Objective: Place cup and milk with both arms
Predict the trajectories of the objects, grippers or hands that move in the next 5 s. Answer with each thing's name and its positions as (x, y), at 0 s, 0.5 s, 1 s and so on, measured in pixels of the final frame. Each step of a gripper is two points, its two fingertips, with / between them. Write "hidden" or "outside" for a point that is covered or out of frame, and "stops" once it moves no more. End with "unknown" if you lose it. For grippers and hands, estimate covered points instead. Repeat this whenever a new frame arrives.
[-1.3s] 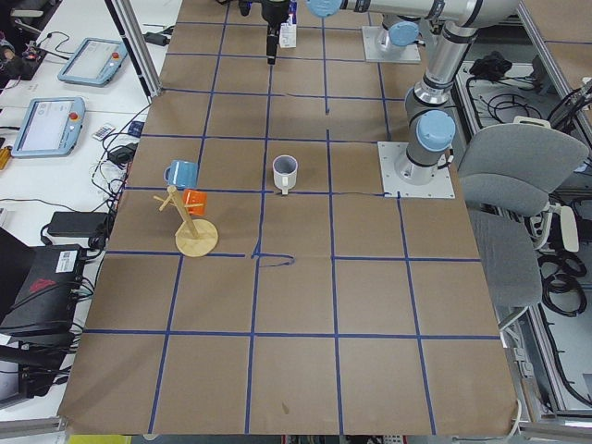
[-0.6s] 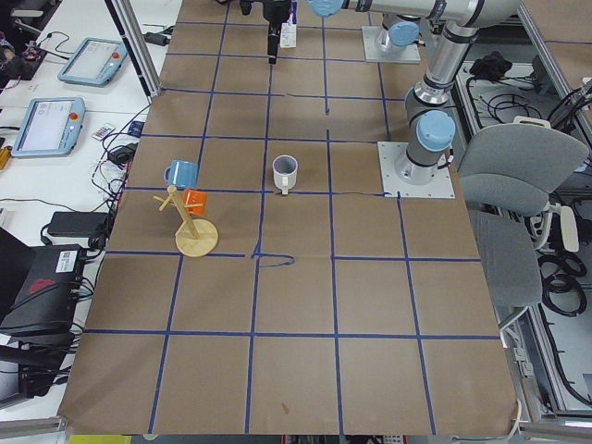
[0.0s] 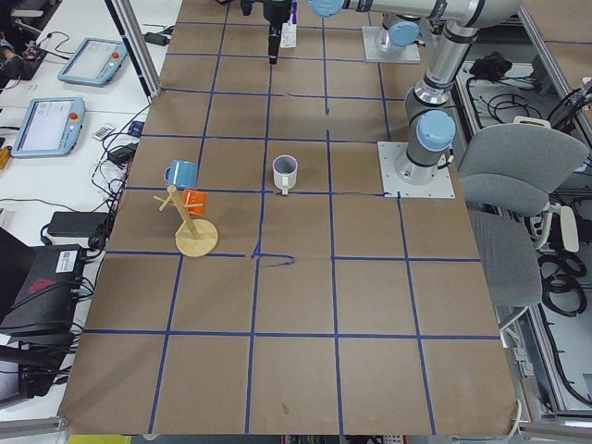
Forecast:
white mug: (285, 173) (285, 173) (285, 173) (285, 173) (285, 173) (285, 173) (285, 173) (284, 172) (284, 172) (274, 147) (264, 122)
robot's left gripper: (273, 65)/(276, 46) (274, 65)/(277, 47) (275, 66)/(277, 47) (275, 68)/(275, 49) (275, 86)/(276, 68) (280, 133)/(278, 115) (287, 154)/(286, 136) (287, 163)/(287, 148) (286, 159)/(286, 158) (277, 147)/(277, 147) (266, 114)/(266, 113)
robot's right gripper: outside outside outside outside outside outside outside (280, 8)/outside (282, 9)/outside (285, 12)/(285, 0) (287, 14)/(287, 3)

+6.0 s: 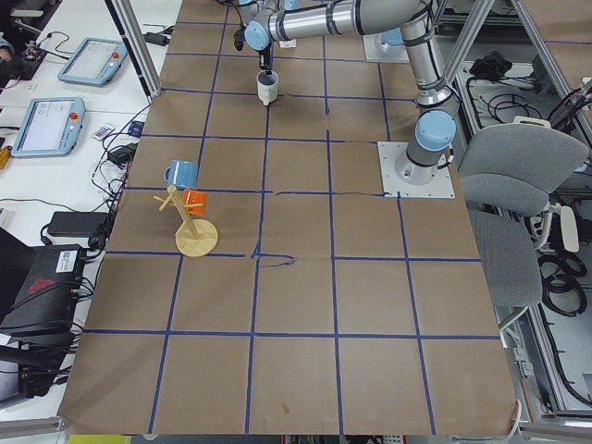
blue and white milk carton: (286, 24) (285, 22) (282, 23) (275, 31) (268, 39) (264, 47) (261, 57) (259, 65) stops
robot's left gripper: (270, 76)/(270, 75) (273, 77)/(273, 76) (271, 75)/(270, 62) (265, 68)/(263, 52) (281, 66)/(280, 48) (275, 77)/(277, 59) stops
robot's right gripper: (288, 13)/(287, 3) (287, 12)/(288, 6) (284, 7)/(284, 2) (278, 7)/(279, 3) (270, 20)/(271, 16) (263, 42)/(265, 37) (262, 53)/(264, 49) (262, 55)/(264, 50) (258, 47)/(262, 35) (259, 12)/(265, 2) outside

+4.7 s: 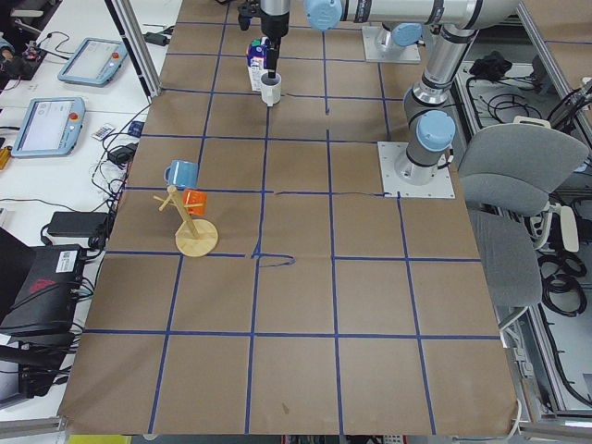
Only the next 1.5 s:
robot's right gripper: (263, 4)/outside outside stops

